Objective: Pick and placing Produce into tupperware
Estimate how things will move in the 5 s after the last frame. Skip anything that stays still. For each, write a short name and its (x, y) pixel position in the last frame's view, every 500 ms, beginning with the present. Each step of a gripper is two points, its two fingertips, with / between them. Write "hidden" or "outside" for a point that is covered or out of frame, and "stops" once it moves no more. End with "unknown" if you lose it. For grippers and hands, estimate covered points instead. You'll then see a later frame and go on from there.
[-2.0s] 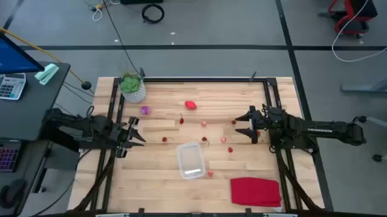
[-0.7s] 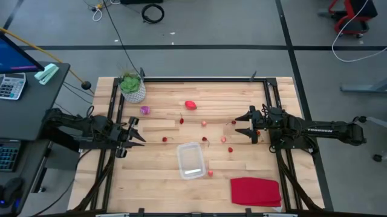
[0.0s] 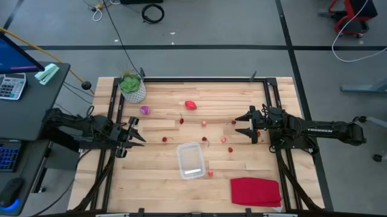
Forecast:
robot's left gripper: (145, 142)/(144, 145) (145, 142)/(144, 146) (145, 141)/(143, 145) (147, 130)/(147, 133) (146, 113)/(147, 116) (144, 109)/(146, 111) (144, 109)/(146, 111) (147, 112)/(148, 114) stops
robot's right gripper: (235, 130)/(235, 120) (235, 130)/(235, 120) (238, 119)/(239, 107) (235, 117)/(238, 106) (236, 117)/(237, 107) (233, 117)/(235, 109) (229, 123)/(235, 117) (238, 145)/(246, 139) (251, 142)/(261, 137) (258, 143)/(267, 139) (258, 140)/(267, 138)

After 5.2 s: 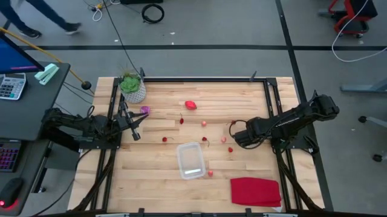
red strawberry with stem: hidden hidden hidden hidden hidden (226, 118) (209, 133) (189, 151) (183, 157) (186, 157) (187, 159)
robot's right gripper: (256, 138)/(264, 135) (256, 137)/(265, 135) (258, 137)/(263, 136) (259, 138)/(262, 138) (260, 137)/(260, 137) (237, 124)/(237, 124) (197, 140)/(197, 140) (189, 155)/(189, 155) (192, 159)/(192, 159) stops

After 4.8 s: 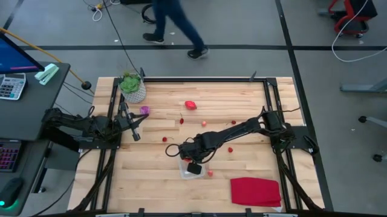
robot's left gripper: (149, 115)/(149, 115) (149, 115)/(149, 115) (149, 115)/(149, 116) (154, 123)/(154, 124) (155, 108)/(156, 110) (151, 102)/(152, 104) (162, 126)/(164, 132) (168, 134)/(168, 140) (171, 135)/(171, 141) (171, 137)/(171, 140) (172, 138)/(172, 138)
robot's right gripper: (194, 158)/(194, 158) (192, 158)/(193, 156) (189, 149)/(190, 146) (183, 124)/(183, 120) (216, 88)/(218, 85) (242, 86)/(245, 84) (239, 93)/(241, 91) stops

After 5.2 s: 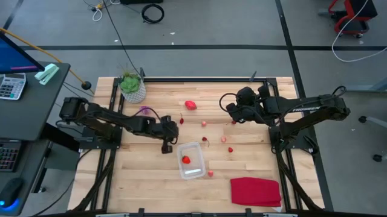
dark red cherry: (181, 121) (181, 121) (181, 121) (181, 121) (181, 121) hidden hidden hidden hidden hidden (186, 154)
robot's left gripper: (178, 137)/(178, 137) (191, 143)/(191, 143) (197, 147)/(197, 148) (196, 147)/(196, 150) (196, 140)/(196, 143) (186, 119)/(186, 125) (182, 116)/(184, 120) (183, 116)/(184, 118) (189, 128)/(189, 130) (188, 150)/(188, 152) (190, 137)/(190, 141)

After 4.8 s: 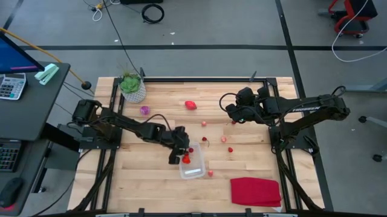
red strawberry with stem: (186, 160) (186, 160) (186, 160) (186, 160) (186, 160) (186, 160) (186, 160) (186, 160) (186, 160) (188, 163) (191, 168)
dark red cherry: (191, 149) (192, 150) (192, 150) (192, 150) (192, 150) (192, 150) (192, 150) (192, 150) (192, 150) (196, 159) (198, 165)
dark red cherry: (186, 154) (186, 154) (186, 154) (186, 154) (186, 154) (186, 154) (186, 154) (186, 154) (186, 154) (189, 158) (190, 161)
large pink-red strawberry: (190, 105) (190, 105) (190, 105) (190, 105) (190, 105) (191, 105) (191, 106) (192, 106) (193, 114) (193, 141) hidden
clear plastic container: (190, 160) (190, 160) (190, 160) (190, 160) (190, 160) (190, 160) (190, 160) (190, 160) (190, 160) (192, 167) (192, 172)
robot's left gripper: (189, 147)/(188, 152) (188, 114)/(189, 120) (187, 102)/(186, 111) (194, 100)/(193, 110) (194, 99)/(193, 107) (192, 101)/(189, 109) (192, 102)/(189, 110) (193, 102)/(190, 110) (193, 109)/(190, 117) (193, 138)/(188, 146) (193, 135)/(189, 143)

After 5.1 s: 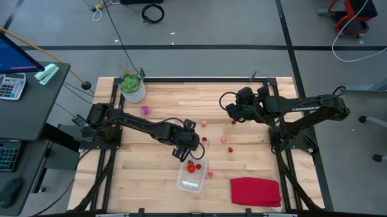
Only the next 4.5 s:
robot's left gripper: (193, 136)/(190, 144) (194, 154)/(190, 163) (196, 158)/(192, 168) (197, 153)/(194, 163) (196, 157)/(193, 166) (200, 159)/(194, 169) (177, 113)/(175, 122) (134, 102)/(135, 110) (139, 107)/(143, 114) (143, 107)/(147, 114)

